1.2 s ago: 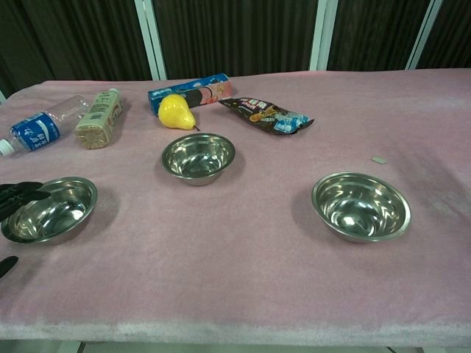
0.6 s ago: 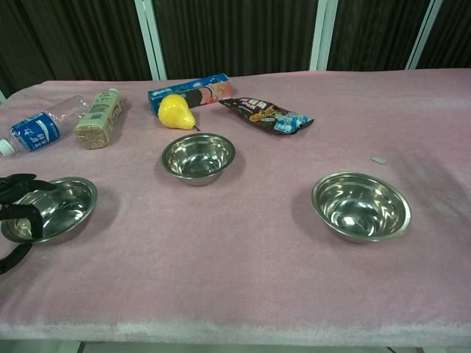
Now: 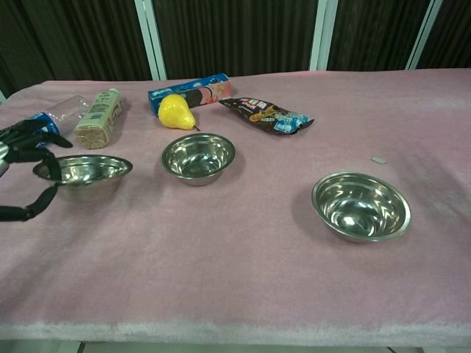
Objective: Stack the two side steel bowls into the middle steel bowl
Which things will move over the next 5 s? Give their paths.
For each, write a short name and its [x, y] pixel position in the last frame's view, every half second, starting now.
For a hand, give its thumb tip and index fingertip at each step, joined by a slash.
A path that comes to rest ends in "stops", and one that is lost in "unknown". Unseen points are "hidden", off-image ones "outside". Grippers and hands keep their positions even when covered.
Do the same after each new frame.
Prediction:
steel bowl: [83, 177] [157, 139] [192, 153] [197, 158] stops
steel bowl: [361, 207] [361, 207] [361, 207] [361, 207] [361, 207] [371, 200] [374, 164] [277, 95] [198, 133] [196, 153] [197, 157]
left robot hand: [56, 187]/[57, 180] [133, 144]/[135, 135] [158, 163]/[169, 135] [145, 174]/[166, 115] outside outside outside outside outside outside outside
right robot hand: outside outside outside outside [438, 221]/[401, 171] [381, 238]/[365, 217] [347, 184]/[351, 172] [248, 108]/[255, 98] [174, 146]/[179, 138] [202, 170]/[176, 130] outside

